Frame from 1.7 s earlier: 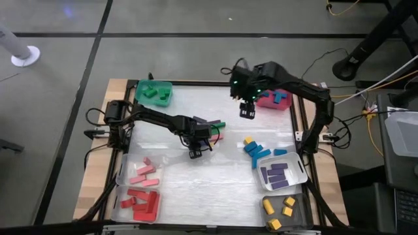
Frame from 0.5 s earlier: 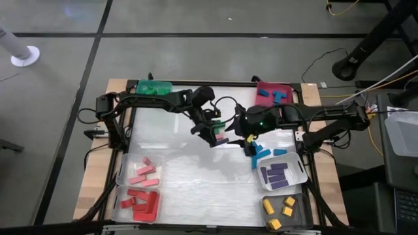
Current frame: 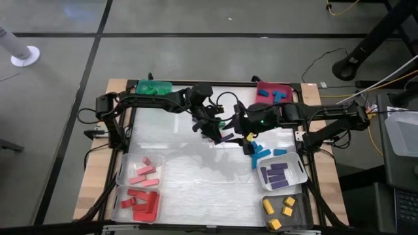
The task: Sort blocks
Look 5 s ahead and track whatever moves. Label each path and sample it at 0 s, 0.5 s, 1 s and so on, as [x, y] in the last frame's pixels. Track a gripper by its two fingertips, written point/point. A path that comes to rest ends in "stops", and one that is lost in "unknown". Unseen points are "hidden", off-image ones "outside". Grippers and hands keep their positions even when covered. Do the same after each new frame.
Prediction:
purple rectangular block: [227, 138] [236, 142] [246, 145] hidden hidden [289, 172] stops
robot's left gripper: [221, 142]/[219, 143] [221, 142]/[219, 143] [226, 141]/[223, 144] [228, 130]/[225, 134] [226, 128]/[223, 133] [226, 128]/[223, 133] [226, 128]/[223, 133] stops
robot's right gripper: [225, 142]/[223, 131] [225, 139]/[224, 135] [233, 141]/[232, 138] [276, 154]/[276, 151] [288, 165]/[288, 160] [279, 163]/[281, 158] [247, 147]/[251, 144] [252, 153]/[257, 150] [256, 157]/[261, 155] [253, 156]/[258, 154] [253, 155]/[258, 152]

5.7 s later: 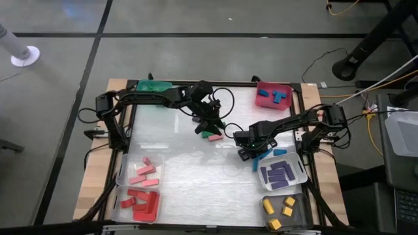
blue rectangular block: [255, 164] [256, 165] [256, 166] [256, 166] [247, 166] [236, 164] [233, 163] [233, 164] [233, 164] hidden hidden
robot's left gripper: [224, 130]/[221, 135] [224, 130]/[221, 135] [224, 130]/[220, 135] [224, 130]/[220, 135] [224, 130]/[220, 135] [224, 130]/[220, 135] [220, 129]/[218, 134] [219, 129]/[216, 134] [219, 129]/[216, 134] [218, 129]/[215, 134] [213, 117]/[211, 122]
robot's right gripper: [254, 157]/[258, 156] [253, 158]/[256, 157] [252, 159]/[257, 157] [252, 161]/[258, 159] [254, 159]/[255, 158] [250, 160]/[250, 160] [233, 163]/[237, 161] [230, 165]/[235, 159] [229, 166]/[234, 159] [232, 164]/[235, 159] [229, 153]/[231, 150]

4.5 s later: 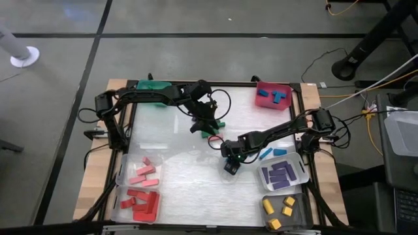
purple rectangular block: [199, 120] [199, 120] [199, 120] [199, 120] [199, 120] [199, 120] [199, 120] [199, 120] [199, 123] [200, 129] [202, 133]
robot's left gripper: [218, 129]/[215, 134] [213, 117]/[211, 122] [190, 103]/[189, 110] [188, 105]/[187, 111] [196, 112]/[195, 119] [197, 115]/[196, 122] [198, 117]/[196, 124] [199, 117]/[197, 123] [196, 122]/[195, 124] [198, 131]/[197, 132] [199, 134]/[198, 135]
robot's right gripper: [232, 164]/[235, 159] [229, 153]/[231, 150] [237, 126]/[238, 123] [260, 95]/[261, 91] [267, 93]/[270, 89] [271, 95]/[275, 90] [271, 96]/[275, 91] [264, 106]/[268, 101] [245, 125]/[246, 118] [217, 129]/[218, 120] [209, 133]/[210, 124]

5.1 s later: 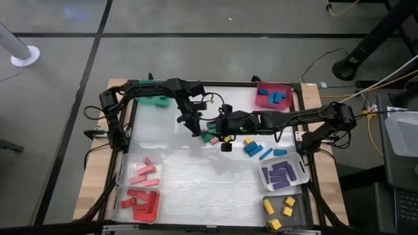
purple rectangular block: [202, 133] [204, 132] [205, 131] [216, 132] hidden hidden hidden hidden [269, 170] stops
robot's left gripper: [199, 135]/[198, 136] [205, 134]/[203, 134] [206, 133]/[205, 133] [208, 135]/[206, 136] [212, 135]/[208, 140] [209, 125]/[208, 132] [202, 128]/[203, 135] [203, 129]/[204, 136] [201, 129]/[202, 133] [197, 121]/[197, 125] [172, 88]/[174, 92]
robot's right gripper: [209, 133]/[210, 124] [208, 135]/[208, 126] [208, 134]/[208, 128] [214, 132]/[215, 130] [254, 157]/[255, 154] [276, 164]/[277, 161] [280, 166]/[281, 163] [275, 165]/[276, 161] [262, 157]/[264, 153] [259, 147]/[261, 144] [257, 139]/[260, 136]

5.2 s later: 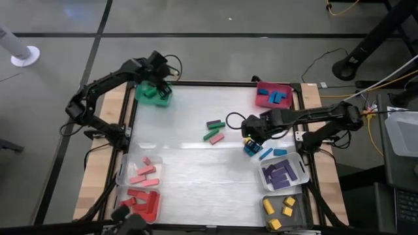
yellow cube: [248, 140] hidden hidden [248, 140] [248, 140] [248, 140] hidden hidden [232, 159] hidden hidden
robot's left gripper: [162, 84]/[165, 87] [156, 80]/[161, 86] [156, 80]/[161, 86] [156, 80]/[161, 86] [156, 80]/[161, 86] [156, 80]/[161, 86] [162, 84]/[166, 89] [181, 93]/[183, 99] [193, 110]/[193, 116] [201, 121]/[201, 129] [205, 126]/[207, 134]
robot's right gripper: [256, 138]/[258, 135] [253, 135]/[256, 132] [251, 142]/[256, 136] [246, 136]/[252, 132] [244, 137]/[250, 132] [246, 142]/[252, 138] [248, 145]/[252, 143] [236, 149]/[239, 147] [243, 178]/[245, 175] [281, 209]/[281, 203] [289, 221]/[290, 210]

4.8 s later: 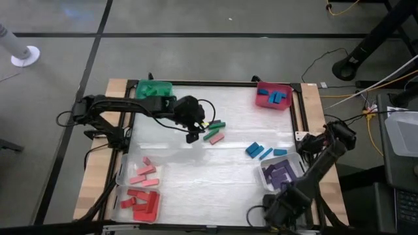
blue rectangular block: [252, 148] [252, 148] [252, 148] [252, 148] [252, 148] hidden hidden [252, 148] [252, 149] [256, 134] [259, 118]
long green block: [211, 134] [211, 134] [210, 132] [207, 126] [201, 119] [181, 106] [161, 93] [163, 93] [164, 93] hidden hidden
robot's left gripper: [203, 123]/[204, 131] [209, 132]/[210, 139] [206, 133]/[207, 138] [209, 138]/[210, 140] [191, 114]/[191, 116] [164, 93]/[164, 94] [149, 92]/[152, 95] [148, 96]/[151, 100] [152, 94]/[155, 98] [166, 94]/[169, 97] [192, 106]/[194, 109]
robot's right gripper: [286, 217]/[286, 210] [283, 220]/[285, 207] [267, 216]/[270, 204] [262, 212]/[266, 200] [251, 193]/[256, 182] [250, 160]/[258, 152] [254, 150]/[254, 139] [254, 149]/[251, 139] [256, 152]/[253, 142] [254, 146]/[253, 141] [256, 132]/[255, 127]

